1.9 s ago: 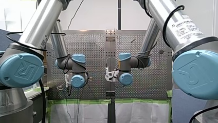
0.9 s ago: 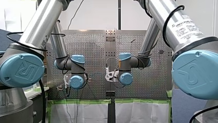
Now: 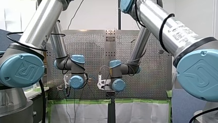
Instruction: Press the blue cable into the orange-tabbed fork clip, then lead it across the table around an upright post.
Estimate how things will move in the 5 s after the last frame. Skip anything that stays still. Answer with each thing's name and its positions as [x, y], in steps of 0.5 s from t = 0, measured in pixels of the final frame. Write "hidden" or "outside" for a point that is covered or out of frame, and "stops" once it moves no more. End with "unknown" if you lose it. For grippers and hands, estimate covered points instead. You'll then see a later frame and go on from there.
blue cable: [77, 93] [77, 94] [79, 94] [80, 93] [81, 94] [80, 97] [79, 100] [76, 104] [76, 104] [77, 101] [77, 99]
robot's left gripper: [85, 76] [84, 77] [85, 71] [87, 71] [87, 74] [83, 83] [81, 92] [76, 102] [78, 100] [80, 92] [80, 91]
robot's right gripper: [109, 84] [115, 88] [120, 78] [116, 80] [114, 84] [114, 81] [112, 85] [112, 87] [112, 87] [112, 93] [112, 92]

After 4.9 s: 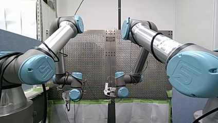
blue cable: [77, 100] [77, 99] [77, 98] [76, 97] [75, 97] [76, 96] [75, 95] [74, 95] [75, 95] [76, 95] [77, 95]
robot's left gripper: [80, 91] [78, 89] [78, 87] [77, 86] [77, 86] [79, 83] [77, 82] [74, 81] [75, 82] [76, 87] [76, 89]
robot's right gripper: [112, 92] [111, 90] [111, 89] [110, 89] [110, 89] [110, 89] [112, 88] [114, 85] [115, 83] stops

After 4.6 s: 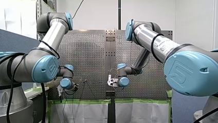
robot's left gripper: [76, 88] [76, 88] [79, 84] [80, 85] [80, 85] [82, 85] [85, 84] [87, 82] [94, 78] [92, 85] [92, 82]

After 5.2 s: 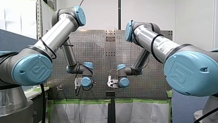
blue cable: [80, 94] [80, 94] [80, 94] [80, 94] [80, 94] [80, 94] [80, 94] [80, 93] [81, 91] [82, 88] [82, 87]
robot's left gripper: [91, 82] [90, 83] [91, 84] [91, 84] [92, 84] [92, 83] [92, 83] [92, 82] [96, 76] [97, 66] [98, 58]
robot's right gripper: [116, 85] [116, 85] [116, 85] [116, 85] [117, 85] [117, 85] [117, 85] [117, 85] [117, 80] [116, 68] [116, 59]

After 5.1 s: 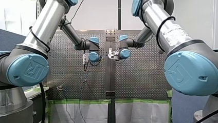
blue cable: [82, 86] [83, 85] [84, 84] [85, 83] [85, 82] [85, 81] [86, 80] [86, 79] [86, 78] stops
robot's left gripper: [98, 58] [100, 55] [102, 53] [105, 49] [106, 46] [106, 40] [108, 37] [110, 35] [111, 32] [113, 32] [114, 31]
robot's right gripper: [116, 57] [117, 53] [117, 48] [118, 44] [118, 40] [121, 36] [123, 35] [126, 33] [130, 31] [133, 32] [135, 32]

